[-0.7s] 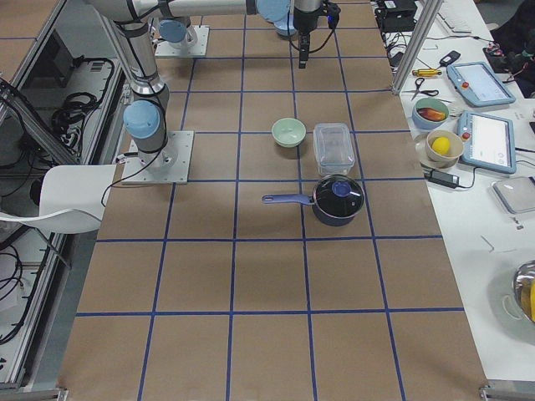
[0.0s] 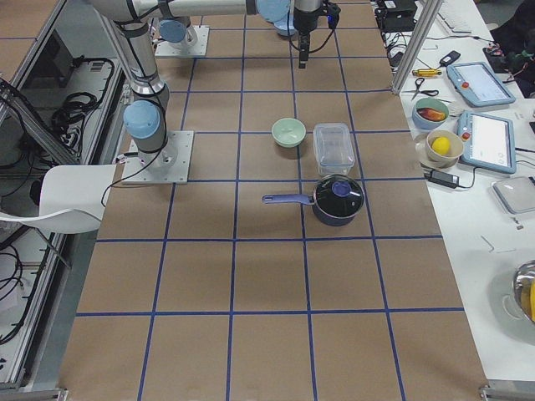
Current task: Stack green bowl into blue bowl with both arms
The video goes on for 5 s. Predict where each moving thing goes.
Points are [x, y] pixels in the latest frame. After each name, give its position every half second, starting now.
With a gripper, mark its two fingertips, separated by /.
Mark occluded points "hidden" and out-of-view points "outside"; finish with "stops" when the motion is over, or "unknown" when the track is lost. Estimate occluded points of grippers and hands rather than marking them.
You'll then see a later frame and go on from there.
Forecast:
blue bowl: [287, 27] [287, 27] [287, 27] [287, 27] [287, 27] [287, 27] [287, 27] hidden hidden hidden [290, 55]
left gripper: [302, 68]/[302, 65] [302, 68]/[302, 65] [302, 68]/[302, 65] [302, 68]/[302, 65] [302, 68]/[302, 65] [302, 68]/[302, 65] [302, 71]/[302, 67] [302, 77]/[302, 73] [302, 82]/[302, 78] [298, 102]/[299, 98] [291, 137]/[292, 131]
right gripper: outside outside outside outside outside outside [285, 32]/[285, 27] [287, 31]/[287, 27] [290, 30]/[290, 27] [292, 37]/[292, 33] [294, 50]/[295, 47]

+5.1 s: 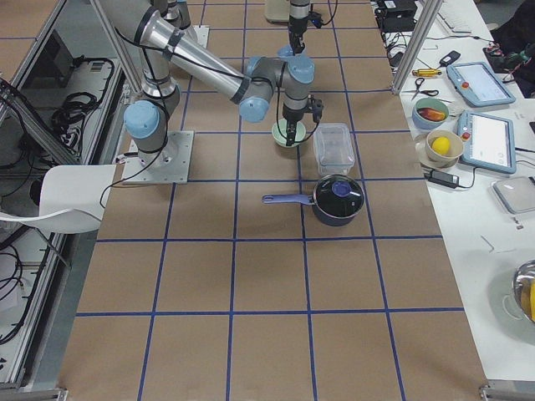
green bowl: [288, 132] [288, 132] [287, 133] [288, 130] [297, 104] [299, 83] [296, 79] stops
blue bowl: [290, 55] [289, 74] hidden hidden hidden [293, 86] stops
left gripper: [289, 146]/[290, 140] [287, 150]/[288, 145] [287, 149]/[288, 145] [289, 144]/[289, 142] [296, 118]/[296, 116] [298, 96]/[298, 93] [296, 89]/[296, 86] [295, 86]/[295, 82] [296, 78]/[296, 74] [297, 70]/[297, 66] [298, 64]/[298, 60]
right gripper: [295, 53]/[296, 50] [293, 71]/[294, 67] [296, 74]/[300, 72] [301, 65]/[307, 64] outside outside outside outside outside outside outside

